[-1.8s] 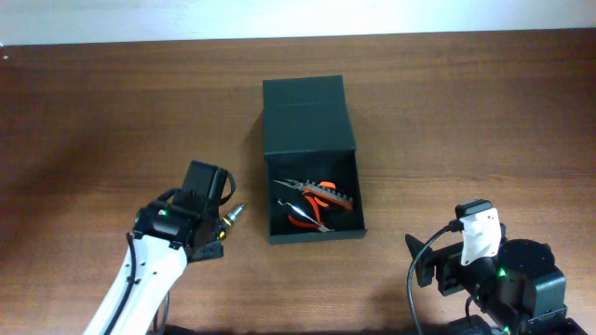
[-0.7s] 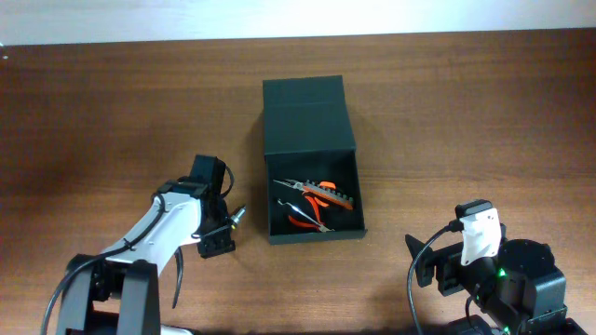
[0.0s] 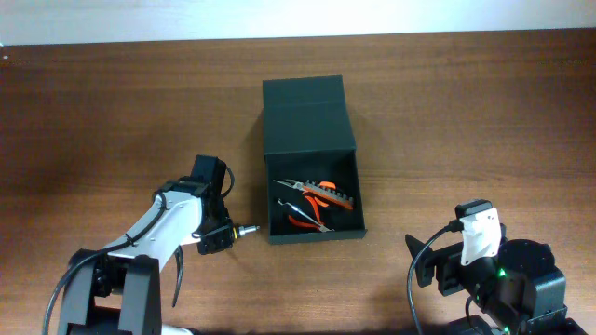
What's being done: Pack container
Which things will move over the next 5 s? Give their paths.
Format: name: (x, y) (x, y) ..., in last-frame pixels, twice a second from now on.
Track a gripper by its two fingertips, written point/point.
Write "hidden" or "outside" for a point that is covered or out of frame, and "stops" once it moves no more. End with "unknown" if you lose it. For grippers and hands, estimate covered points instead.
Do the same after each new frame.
yellow and black screwdriver: (234, 234) (228, 207) (280, 164) (308, 194) stops
robot's left gripper: (224, 246)/(222, 235) (217, 217)/(214, 205) (264, 166)/(267, 153) (296, 195)/(301, 184) (292, 205)/(307, 174) (260, 164)/(293, 130) (179, 185)/(225, 159) (171, 206)/(220, 181) (202, 160)/(246, 136) (226, 110)/(226, 110) (236, 133)/(236, 133)
robot's right gripper: (408, 238)/(458, 220) (408, 238)/(458, 220) (408, 238)/(458, 220) (408, 238)/(458, 220) (408, 238)/(458, 220) (408, 238)/(458, 220) (408, 238)/(458, 220) (407, 238)/(456, 221) (385, 186)/(432, 170) (379, 109)/(379, 109) (393, 127)/(393, 127)

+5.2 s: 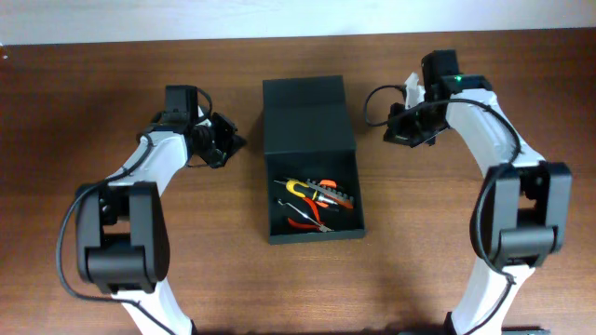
dark green box lid: (307, 114) (307, 114) (308, 114) (313, 103) (312, 86) (311, 113) (313, 169) (314, 192) stops
robot's left gripper: (245, 141)/(245, 141) (266, 147)/(266, 147) (272, 139)/(272, 139) (276, 122)/(276, 122) (284, 97)/(284, 97) (286, 126)/(286, 126) (268, 147)/(268, 147) (231, 166)/(258, 153) (209, 170)/(252, 154) (162, 215)/(217, 210) (171, 252)/(222, 247)
robot's right gripper: (384, 139)/(384, 139) (367, 138)/(367, 138) (349, 136)/(349, 136) (343, 128)/(343, 128) (349, 106)/(349, 106) (360, 121)/(360, 121) (363, 151)/(363, 151) (350, 161)/(377, 153) (386, 182)/(431, 159) (430, 276)/(483, 241) (434, 292)/(487, 259)

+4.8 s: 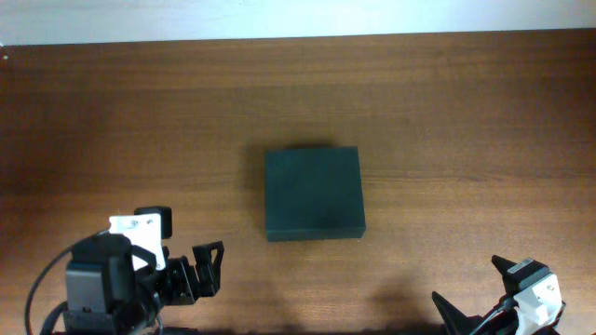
robot's left gripper: (170, 251)/(222, 246) (170, 251)/(221, 246) (134, 220)/(190, 209) (151, 246)/(200, 235) (166, 257)/(211, 248) stops
robot's right gripper: (434, 293)/(487, 258) (434, 292)/(487, 259) (434, 292)/(487, 259) (434, 292)/(487, 258) (434, 292)/(487, 258) (434, 292)/(487, 258) (434, 292)/(487, 258) (430, 263)/(485, 240) (413, 242)/(461, 230) (406, 250)/(451, 238) (406, 253)/(450, 242)

